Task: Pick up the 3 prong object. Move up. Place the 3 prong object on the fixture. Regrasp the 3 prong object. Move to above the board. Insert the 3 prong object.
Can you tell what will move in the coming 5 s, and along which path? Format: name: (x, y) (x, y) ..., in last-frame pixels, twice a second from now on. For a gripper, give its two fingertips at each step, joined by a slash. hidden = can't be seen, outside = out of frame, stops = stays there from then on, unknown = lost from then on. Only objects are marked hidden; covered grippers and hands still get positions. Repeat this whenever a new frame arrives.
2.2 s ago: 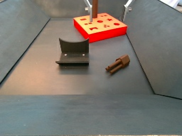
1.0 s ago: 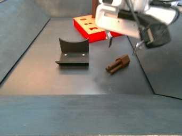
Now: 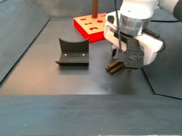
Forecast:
brown three-prong object: (119, 64) (118, 63) (117, 62) (117, 59) (116, 57) (117, 48) (120, 37) (121, 26) (118, 16) (113, 9) (107, 7)
gripper: (114, 57)/(129, 68) (114, 57)/(129, 69) (118, 59)/(125, 64) (117, 58)/(123, 63) (117, 54)/(123, 59) (118, 46)/(125, 51) (120, 37)/(128, 42) (123, 26)/(131, 30) (120, 15)/(129, 18) (108, 10)/(119, 13) (100, 7)/(112, 9)

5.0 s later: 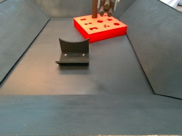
brown three-prong object: (107, 7) (97, 10) (89, 17) (83, 27) (77, 36) (74, 44) (74, 48) stops
gripper: (100, 7)/(112, 9) (93, 9)/(104, 11) (80, 13)/(91, 14) (69, 12)/(80, 13) (68, 23)/(79, 23) (69, 42)/(78, 42) (69, 43)/(78, 43) (62, 39)/(82, 39) (59, 24)/(81, 24) (58, 6)/(82, 6) (60, 4)/(83, 3)

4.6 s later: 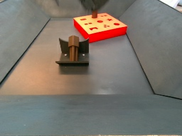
brown three-prong object: (74, 48) (74, 48) (74, 48) (74, 48) (74, 48) (74, 48) (74, 48) (74, 48) (74, 48) (74, 48) (72, 42)
gripper: (59, 3)/(83, 3) (59, 4)/(83, 3) (60, 6)/(83, 4) (60, 5)/(84, 4) (60, 5)/(85, 4) (61, 4)/(86, 3) (61, 4)/(87, 1) (62, 13)/(87, 11) (64, 30)/(87, 28) (65, 42)/(86, 40) (65, 47)/(85, 45)

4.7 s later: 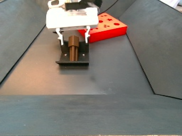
brown three-prong object: (74, 48) (70, 38) (67, 28) (64, 17) (61, 3) (58, 0) hidden hidden hidden hidden hidden
gripper: (65, 46)/(86, 44) (69, 47)/(81, 45) (65, 33)/(75, 33) (59, 16)/(70, 17) outside outside outside outside outside outside outside

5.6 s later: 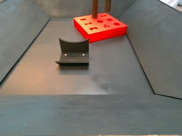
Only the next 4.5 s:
brown three-prong object: (108, 1) (108, 7) (107, 12) (107, 14) (106, 16) (106, 17) (106, 18) (104, 19) (104, 20) (106, 21)
gripper: outside (104, 4)/(111, 5) (104, 8)/(110, 10) (103, 13)/(110, 14) (103, 13)/(109, 15) (102, 14)/(108, 16) (102, 14)/(108, 16) (100, 16)/(107, 17) (100, 16)/(107, 18) (102, 18)/(108, 19)

